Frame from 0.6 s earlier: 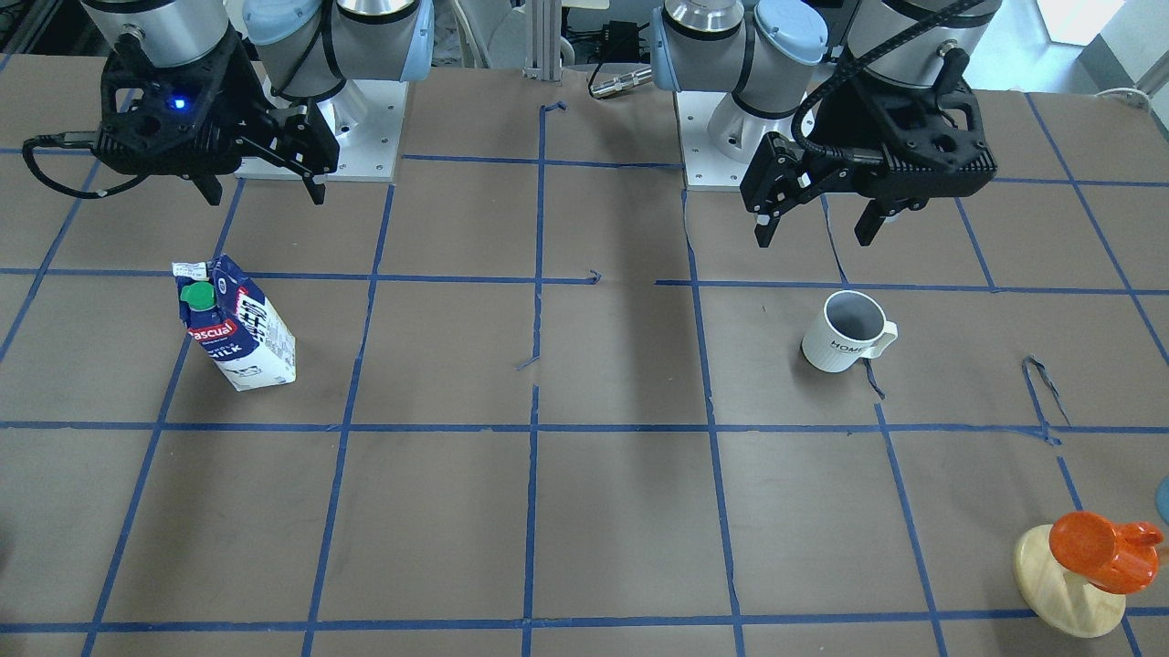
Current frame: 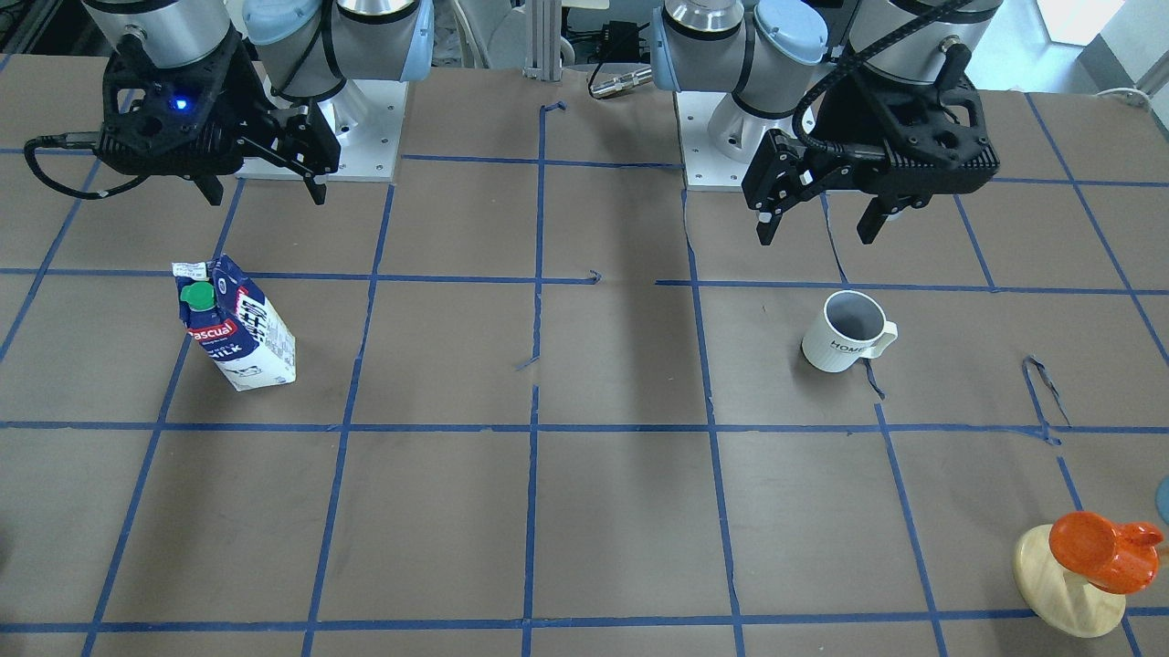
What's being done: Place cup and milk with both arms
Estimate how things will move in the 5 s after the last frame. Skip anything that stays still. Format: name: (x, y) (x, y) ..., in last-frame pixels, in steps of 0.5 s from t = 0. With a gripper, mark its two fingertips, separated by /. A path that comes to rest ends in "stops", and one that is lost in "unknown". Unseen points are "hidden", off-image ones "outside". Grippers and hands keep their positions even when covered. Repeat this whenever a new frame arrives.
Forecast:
white mug: (846, 332) (846, 332) (846, 332) (846, 332) (846, 332) (846, 332) (846, 332) (846, 332) (811, 341) (771, 352) (731, 363)
robot's left gripper: (858, 237)/(767, 240) (858, 236)/(767, 239) (854, 236)/(764, 238) (853, 233)/(763, 236) (863, 236)/(773, 239) (871, 254)/(786, 260) (866, 300)/(797, 301) (841, 316)/(781, 312) (829, 330)/(808, 329) (807, 342)/(804, 342) (700, 353)/(697, 354)
robot's right gripper: (319, 199)/(225, 200) (320, 199)/(226, 200) (320, 203)/(227, 204) (321, 203)/(228, 203) (317, 210)/(225, 209) (289, 219)/(197, 221) (222, 266)/(132, 275) (236, 302)/(154, 312) (236, 301)/(157, 310) (241, 292)/(169, 299) (238, 293)/(178, 300)

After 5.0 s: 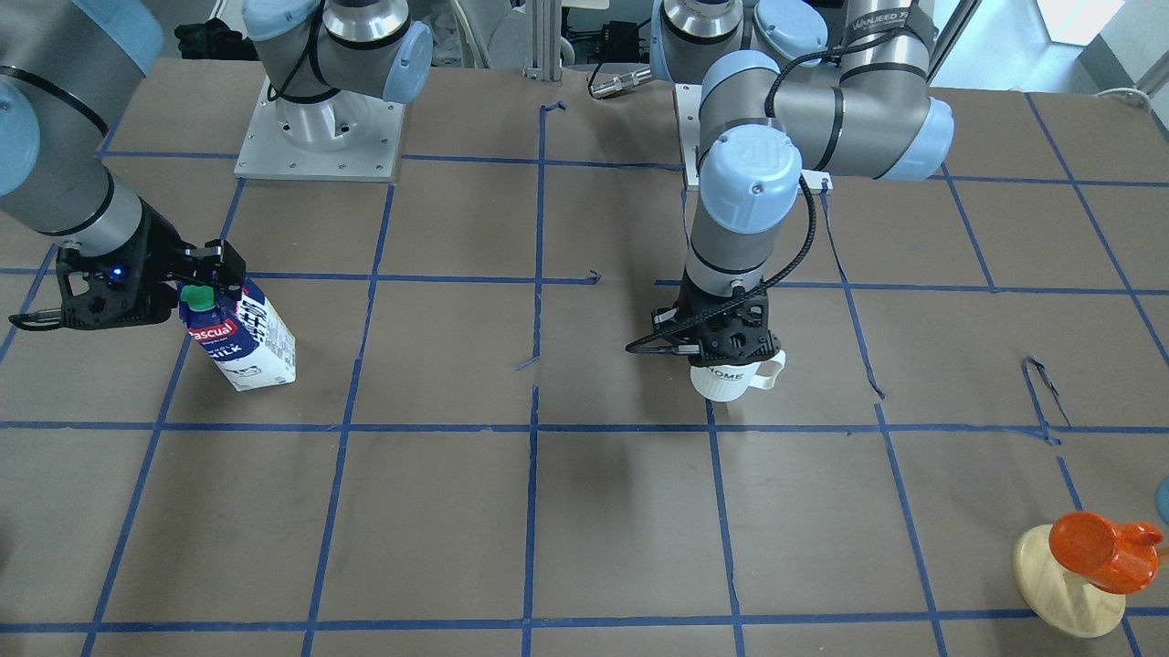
blue and white milk carton: (237, 327) (233, 335) (229, 343) (266, 358) (320, 377) (372, 394) (420, 403) (450, 408) (455, 407) stops
white mug: (731, 363) (647, 391) (563, 419) (538, 421) (538, 414) stops
robot's left gripper: (700, 353)/(697, 354) (590, 406)/(587, 407) (509, 435)/(505, 436) (506, 413)/(503, 414) (544, 411)/(502, 424) (699, 360)/(616, 375) (802, 236)/(720, 238) (856, 235)/(771, 243) (856, 259)/(765, 263) stops
robot's right gripper: (238, 293)/(178, 300) (225, 299)/(195, 303) (221, 306)/(191, 309) (270, 320)/(241, 321) (328, 345)/(298, 345) (375, 360)/(345, 359) (433, 376)/(405, 373) (463, 375)/(435, 372) (470, 374)/(442, 372) (483, 367)/(409, 366) (427, 320)/(345, 322)

